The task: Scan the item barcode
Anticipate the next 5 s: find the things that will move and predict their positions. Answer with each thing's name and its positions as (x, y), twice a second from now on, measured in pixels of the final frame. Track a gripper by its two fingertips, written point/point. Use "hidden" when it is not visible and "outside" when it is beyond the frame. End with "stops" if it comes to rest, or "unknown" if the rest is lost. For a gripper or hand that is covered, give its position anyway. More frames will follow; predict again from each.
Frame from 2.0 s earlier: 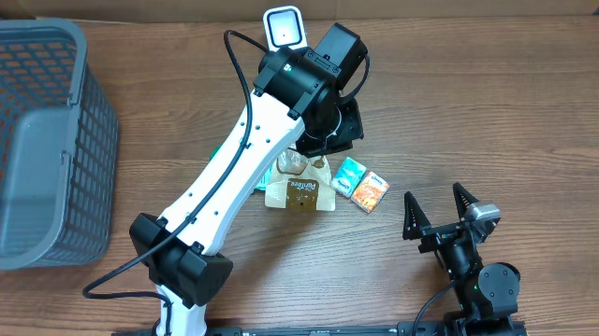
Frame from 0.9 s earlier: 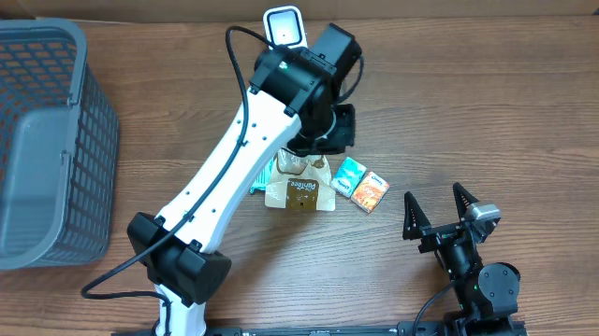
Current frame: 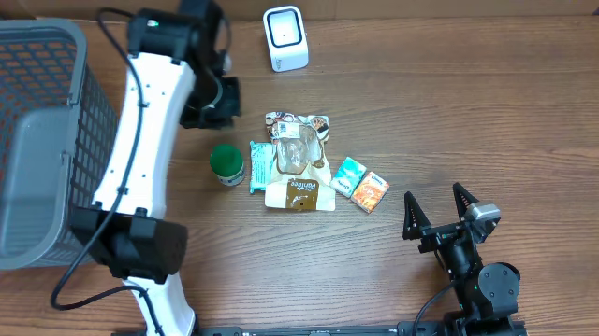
robot's left gripper: (223, 126)/(223, 126) (115, 113)/(164, 98) stops
robot's right gripper: (408, 195)/(453, 186) (408, 195)/(453, 186) (408, 195)/(453, 186) (408, 195)/(453, 186) (403, 198)/(443, 189) (415, 190)/(463, 191) (394, 175)/(417, 179) (403, 176)/(403, 176) (419, 180)/(419, 180) (420, 179)/(420, 179) (406, 172)/(423, 176)

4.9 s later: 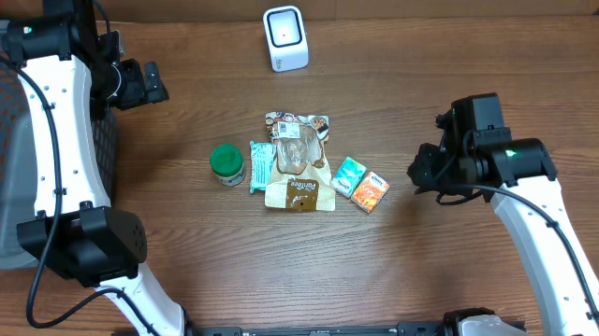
orange tissue pack: (370, 191) (370, 191) (370, 191) (370, 192) (370, 192) (372, 191) (384, 187) (401, 182) (416, 179) stops
teal tissue pack: (348, 176) (348, 176) (348, 176) (348, 176) (348, 176) (348, 176) (349, 174) (351, 168) (355, 163) stops
robot's right gripper: (410, 173)/(421, 176) (392, 173)/(416, 180) (379, 174)/(398, 180) (332, 208)/(350, 204) (340, 204)/(360, 198) (334, 215)/(353, 208) (336, 215)/(356, 205) (358, 185)/(381, 184) (377, 167)/(396, 177) (401, 138)/(431, 153) (428, 161)/(454, 177)

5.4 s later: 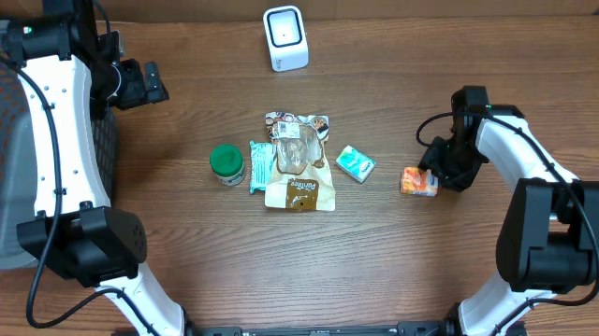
orange tissue pack: (419, 181) (409, 183) (399, 180) (384, 180) (375, 181) (376, 182) (367, 177) (351, 167) (327, 133) (319, 140) (311, 48)
robot's right gripper: (422, 175)/(442, 187) (410, 186)/(420, 193) (413, 181)/(413, 181) (400, 179)/(400, 180) (380, 172)/(408, 176) (380, 172)/(401, 168) (384, 180)/(384, 180) (358, 166)/(358, 166) (336, 122)/(336, 123) (332, 134)/(332, 135) (325, 69)/(325, 69)

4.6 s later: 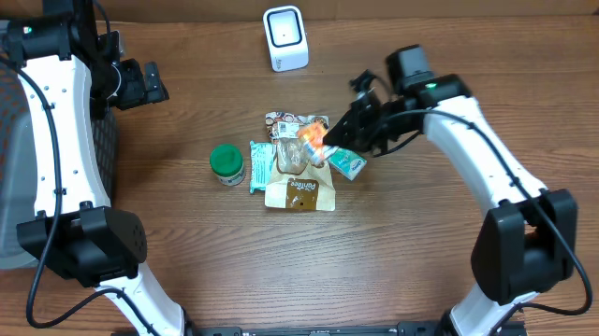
orange tissue pack: (317, 142) (310, 24) hidden hidden hidden hidden hidden hidden hidden (365, 112) (433, 159)
robot's right gripper: (326, 144)/(326, 144) (326, 33)/(326, 33) outside (289, 4)/(289, 4) (288, 19)/(288, 19) (287, 18)/(287, 17) (293, 17)/(293, 17) (278, 27)/(278, 27) (304, 22)/(304, 22) (398, 117)/(398, 117) (463, 171)/(463, 171)

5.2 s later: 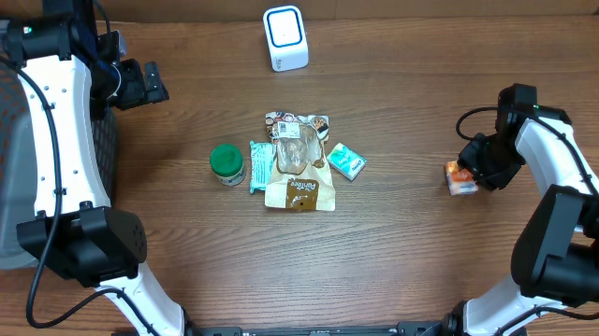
robot's right gripper: (462, 172)/(476, 182) (405, 140)/(421, 147) (317, 139)/(326, 142) (319, 146)/(331, 150) (319, 157)/(331, 161) (349, 171)/(365, 174) (366, 184)/(366, 184) (370, 145)/(370, 145) (363, 147)/(384, 151) (357, 164)/(368, 166) (354, 172)/(355, 172)

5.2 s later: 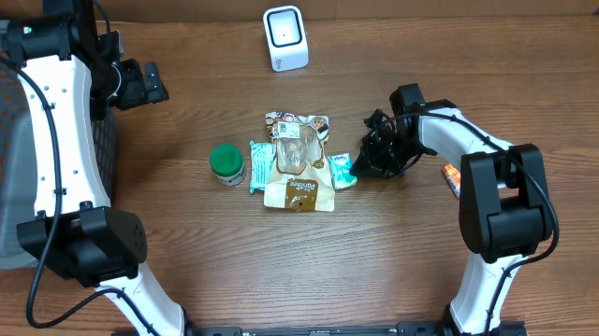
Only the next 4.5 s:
teal tissue pack: (342, 171) (353, 157) (370, 163) (376, 166) (373, 168) (359, 166) (337, 132) (333, 119) (329, 86) hidden
robot's right gripper: (353, 175)/(353, 176) (364, 159)/(364, 159) (380, 163)/(388, 165) (384, 175)/(395, 178) (383, 177)/(383, 177) (365, 176)/(365, 176) (346, 141)/(346, 141) (345, 132)/(345, 132) (336, 141)/(336, 141) (325, 2)/(325, 2)

